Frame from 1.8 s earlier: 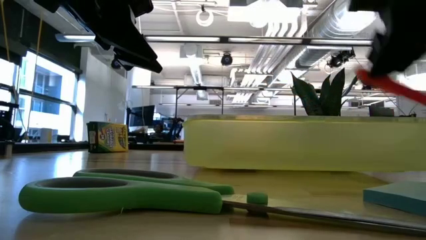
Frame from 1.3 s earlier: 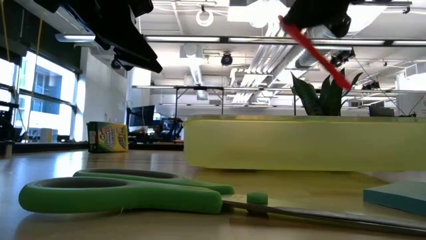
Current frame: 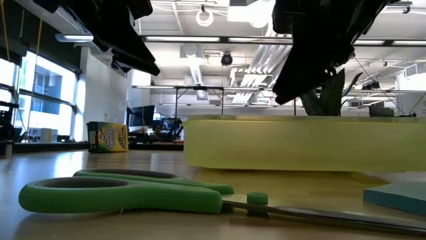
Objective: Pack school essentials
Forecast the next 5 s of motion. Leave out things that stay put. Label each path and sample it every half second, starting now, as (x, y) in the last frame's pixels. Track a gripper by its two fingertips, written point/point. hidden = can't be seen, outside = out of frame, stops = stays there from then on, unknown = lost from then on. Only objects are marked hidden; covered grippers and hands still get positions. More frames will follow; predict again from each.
green-handled scissors: (206, 199) (206, 199) (206, 199) (206, 199) (206, 199) (206, 199) (205, 198) (204, 197) (202, 195) (193, 188) (176, 172)
robot's left gripper: (160, 74)/(156, 67) (157, 80)/(154, 73) (169, 26)/(161, 12) (163, 27)/(148, 13) (162, 88)/(135, 87) (169, 132)/(145, 139) (161, 161)/(137, 171) (161, 182)/(138, 195) (151, 188)/(139, 194) (145, 190)/(142, 191) (126, 180)/(124, 181)
robot's right gripper: (275, 95)/(278, 104) (276, 51)/(279, 64) (275, 36)/(279, 46) (276, 38)/(280, 47) (277, 40)/(281, 49) stops

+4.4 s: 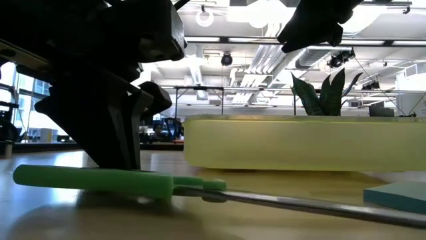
green-handled scissors: (196, 189) (178, 183) (166, 128) (236, 39) (244, 67) (253, 96) (267, 112) (275, 158) (276, 169) stops
translucent yellow pencil case: (309, 143) (309, 143) (309, 143) (309, 143) (309, 143) (309, 143) (309, 143) (309, 155) stops
robot's left gripper: (145, 191)/(143, 192) (131, 181)/(129, 182) (136, 150)/(134, 151) (202, 77)/(202, 77) (224, 82)/(224, 82) (229, 111)/(229, 111) (231, 127)/(231, 128) (230, 127)/(231, 128) (207, 101)/(206, 102) (147, 59)/(145, 58) (105, 55)/(105, 55)

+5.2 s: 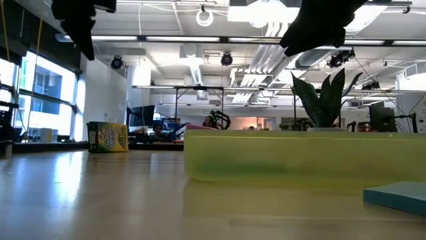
Crayola crayon box: (108, 137) (108, 137) (108, 137) (108, 137) (108, 137) (108, 137) (116, 131) (134, 116) (156, 96) (194, 55) (217, 9)
robot's left gripper: (90, 58)/(91, 60) (94, 77)/(101, 80) (98, 102)/(106, 104) (104, 117)/(112, 119) (105, 125)/(113, 127) (107, 130)/(112, 131) (108, 131)/(111, 131) (119, 125)/(121, 122) (157, 94)/(157, 89) (192, 59)/(190, 51) (215, 13)/(211, 3)
robot's right gripper: (281, 47)/(285, 54) (281, 47)/(285, 54) (281, 47)/(285, 54) (281, 47)/(285, 54) (281, 47)/(285, 55) (281, 47)/(285, 55) (281, 47)/(285, 55) (280, 46)/(285, 54) (278, 42)/(282, 51) (283, 25)/(286, 38) (286, 5)/(286, 23)

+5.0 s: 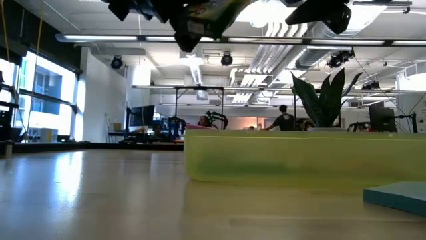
Crayola crayon box: (217, 9) (218, 3) (226, 1) (229, 1) (231, 1) (234, 1) (240, 5) (258, 18) (287, 41) (303, 49) (322, 66)
robot's left gripper: (215, 13)/(211, 3) (223, 1)/outside outside outside outside outside outside (217, 5)/outside (196, 5)/outside (194, 13)/(191, 2) (194, 14)/(191, 2)
robot's right gripper: (286, 5)/(286, 23) outside/(279, 17) outside/(265, 5) outside outside outside outside (263, 7)/(264, 17) (289, 32)/(289, 42) (304, 29)/(301, 42) (326, 59)/(321, 69)

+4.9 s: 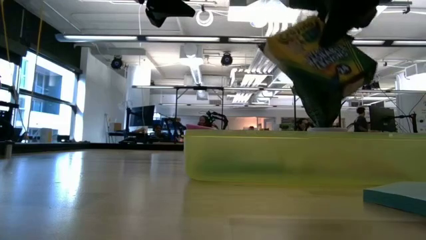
Crayola crayon box: (318, 63) (339, 79) (329, 80) (320, 82) (311, 84) (306, 97) (307, 103) (316, 128) (318, 147) (318, 147) (322, 147)
robot's left gripper: (194, 13)/(191, 2) (193, 14)/(191, 2) (193, 14)/(191, 2) (193, 14)/(191, 2) (192, 16)/(190, 4) (192, 17)/(189, 6) (191, 19)/(188, 8) (191, 19)/(188, 8) (190, 20)/(187, 10) (186, 26)/(183, 15) (186, 25)/(183, 15)
robot's right gripper: (320, 48)/(315, 59) (338, 65)/(333, 76) (313, 44)/(309, 54) (329, 78)/(325, 88) (313, 69)/(309, 78) (313, 86)/(306, 95) (314, 98)/(304, 106) (315, 101)/(300, 111) (288, 81)/(280, 90) (283, 119)/(280, 119) (277, 132)/(275, 132)

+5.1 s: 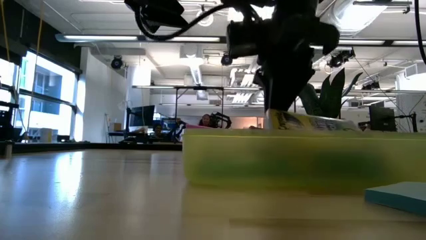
Crayola crayon box: (323, 147) (326, 159) (326, 159) (326, 159) (326, 159) (323, 158) (318, 157) (316, 152) (311, 147) (307, 152) (306, 153)
translucent yellow pencil case: (309, 159) (311, 161) (311, 161) (311, 161) (311, 161) (312, 160) (313, 159) (310, 150) (306, 141) (305, 153) (305, 156)
robot's left gripper: (186, 25)/(183, 15) (186, 25)/(183, 15) (180, 35)/(176, 26) (168, 58)/(161, 50) (162, 78)/(155, 69) (169, 103)/(162, 96) (189, 102)/(179, 91) (200, 141)/(194, 138) (197, 144)/(192, 143) (195, 130)/(192, 130) (186, 97)/(181, 94)
robot's right gripper: (274, 128)/(272, 128) (267, 124)/(266, 124) (282, 90)/(280, 91) (351, 109)/(345, 110) (329, 135)/(326, 134) (309, 139)/(307, 139) (300, 138)/(299, 137) (306, 120)/(307, 118) (314, 125)/(315, 123) (316, 124)/(317, 123) (327, 124)/(327, 123)

